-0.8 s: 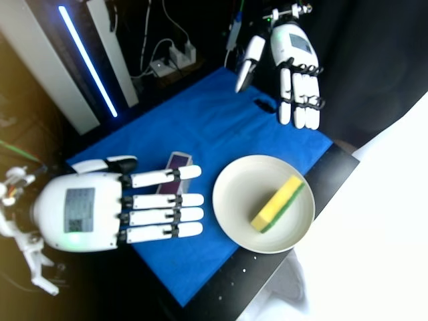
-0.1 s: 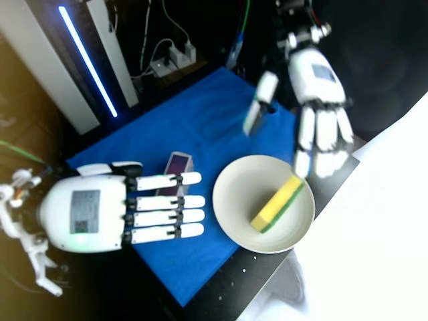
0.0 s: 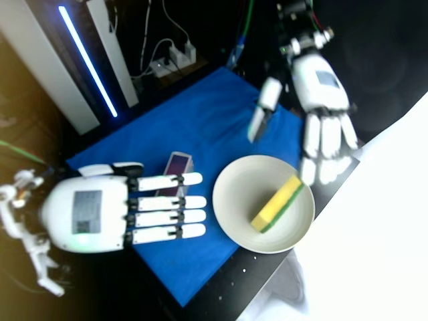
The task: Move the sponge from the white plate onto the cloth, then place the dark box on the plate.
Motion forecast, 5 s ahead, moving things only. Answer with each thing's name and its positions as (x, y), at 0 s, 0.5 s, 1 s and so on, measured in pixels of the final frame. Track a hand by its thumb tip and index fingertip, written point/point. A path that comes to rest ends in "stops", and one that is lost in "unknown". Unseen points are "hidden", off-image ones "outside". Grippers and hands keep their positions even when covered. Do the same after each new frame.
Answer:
yellow and green sponge: (278, 204) (278, 204) (267, 196) (246, 137) (222, 112) (213, 105) (207, 103) (203, 104) stops
dark purple box: (173, 186) (173, 186) (173, 186) (173, 186) (173, 186) (173, 186) (173, 186) (173, 184) (175, 171) (223, 146) (257, 177)
left robot hand: (142, 168)/(201, 178) (150, 165)/(210, 166) (150, 163)/(210, 166) (151, 155)/(211, 160) (150, 154)/(210, 159) (147, 156)/(209, 159) (144, 165)/(206, 169) (149, 179)/(197, 190) (158, 171)/(187, 183) (209, 156)/(241, 167) (247, 179)/(276, 195)
right robot hand: (252, 140)/(306, 183) (273, 169)/(309, 204) (274, 171)/(293, 186) (257, 115)/(263, 126) (235, 97)/(238, 104) (216, 86)/(234, 109) (207, 72)/(243, 101) (209, 63)/(254, 82) (210, 66)/(253, 85) (207, 64)/(253, 81) (204, 64)/(247, 73)

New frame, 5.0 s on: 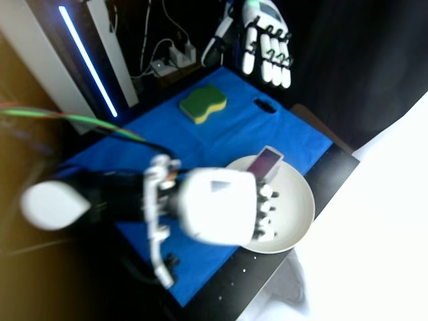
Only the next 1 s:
dark purple box: (257, 177) (255, 183) (252, 189)
left robot hand: (247, 179)/(276, 195) (207, 152)/(255, 163) (166, 125)/(234, 131)
right robot hand: (204, 64)/(247, 73) (202, 60)/(252, 65) (201, 56)/(257, 57)

